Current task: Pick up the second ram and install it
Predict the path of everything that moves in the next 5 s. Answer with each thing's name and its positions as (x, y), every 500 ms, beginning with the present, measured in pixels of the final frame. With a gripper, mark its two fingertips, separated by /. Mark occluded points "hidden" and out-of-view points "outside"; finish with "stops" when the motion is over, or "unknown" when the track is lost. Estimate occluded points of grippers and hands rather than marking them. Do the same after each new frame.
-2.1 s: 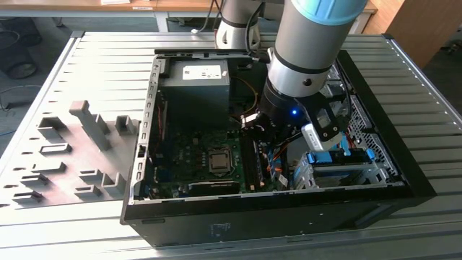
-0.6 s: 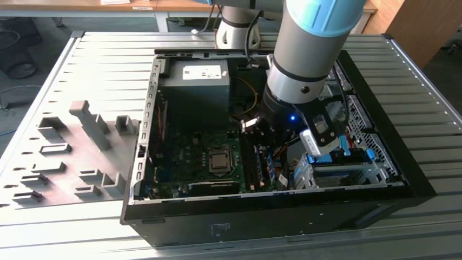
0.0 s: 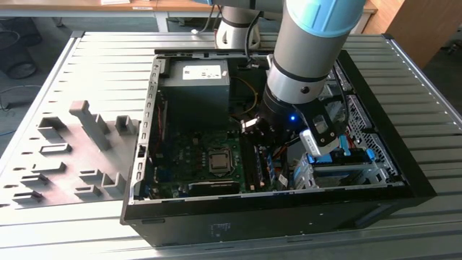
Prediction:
RAM stick: (269, 164) (269, 164) (270, 163) (271, 161) (267, 162) (263, 162) (260, 163) (256, 163) (254, 164) stops
gripper: (277, 150)/(275, 151) (277, 150)/(275, 151) (277, 149)/(275, 149) (278, 147)/(275, 147) (273, 148)/(271, 148) (270, 149)/(268, 149) (267, 150)/(264, 150) (264, 150)/(262, 150) (262, 151)/(260, 151) (261, 153)/(259, 153) (258, 153)/(257, 153)

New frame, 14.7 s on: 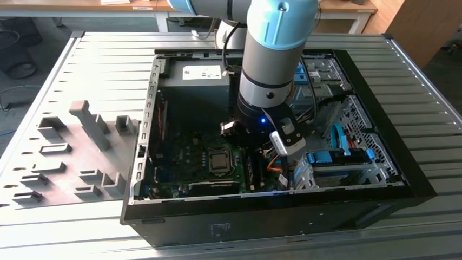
gripper: (258, 150)/(256, 151) (258, 150)/(256, 151) (258, 151)/(256, 151) (258, 151)/(256, 151) (258, 152)/(256, 152) (257, 152)/(256, 152) (257, 153)/(256, 153) (258, 152)/(255, 153) (259, 151)/(254, 152) (260, 146)/(255, 146) (260, 140)/(257, 140)

